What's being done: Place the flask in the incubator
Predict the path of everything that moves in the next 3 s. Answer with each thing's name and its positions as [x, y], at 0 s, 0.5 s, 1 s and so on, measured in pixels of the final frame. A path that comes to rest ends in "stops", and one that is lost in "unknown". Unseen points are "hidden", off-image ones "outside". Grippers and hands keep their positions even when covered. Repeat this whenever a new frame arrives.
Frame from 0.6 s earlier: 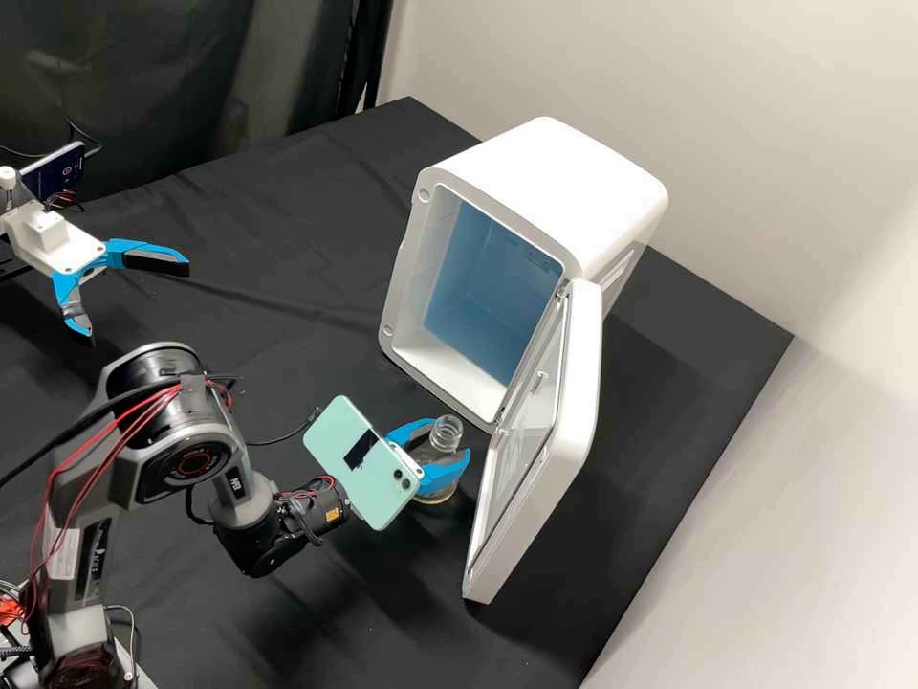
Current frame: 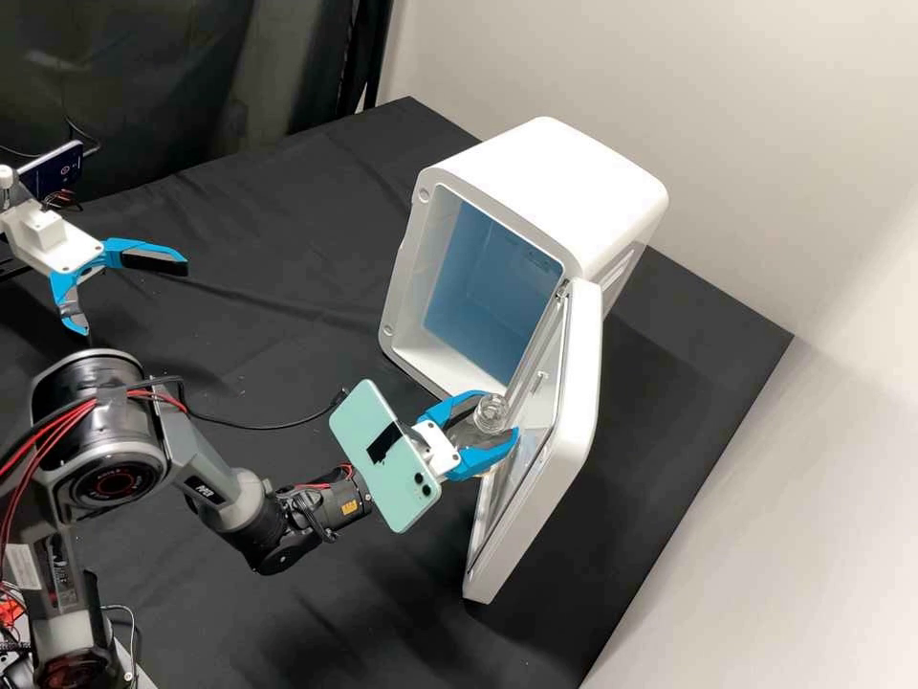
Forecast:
clear flask: [476, 428] [467, 406] [457, 385] [447, 363] [438, 355] [429, 346] [423, 342]
robot's right gripper: [489, 451] [492, 449] [462, 386] [438, 361] [440, 354] [469, 312] [499, 283]

